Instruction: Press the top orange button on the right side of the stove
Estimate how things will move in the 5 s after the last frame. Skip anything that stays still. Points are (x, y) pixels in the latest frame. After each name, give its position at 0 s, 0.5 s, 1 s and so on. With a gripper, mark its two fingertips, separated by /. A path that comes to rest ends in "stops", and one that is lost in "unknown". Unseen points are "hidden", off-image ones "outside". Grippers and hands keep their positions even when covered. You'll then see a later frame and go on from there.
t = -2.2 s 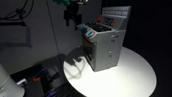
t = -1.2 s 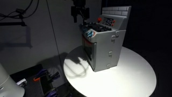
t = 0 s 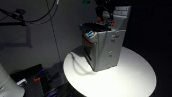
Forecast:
black robot gripper: (102, 21)/(112, 20) (104, 19)/(114, 18) (106, 17)/(115, 15) (108, 16)/(116, 14) (109, 18)/(117, 16) (110, 19)/(118, 18) (111, 20)/(118, 21) (111, 20)/(117, 22) (111, 21)/(118, 23) (112, 21)/(118, 23) (112, 21)/(119, 24)

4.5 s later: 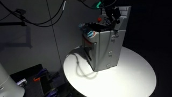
black robot gripper: (112, 21)/(118, 23) (112, 21)/(119, 24) (113, 22)/(119, 24) (113, 22)/(119, 24) (113, 22)/(120, 25) (114, 22)/(120, 25) (114, 22)/(121, 25) (114, 22)/(120, 24) (113, 22)/(119, 24) (109, 20)/(115, 23) (102, 19)/(109, 21)

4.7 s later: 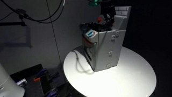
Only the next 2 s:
black robot gripper: (106, 20)/(113, 23) (99, 18)/(106, 19) (92, 13)/(100, 13) (86, 8)/(95, 7) outside

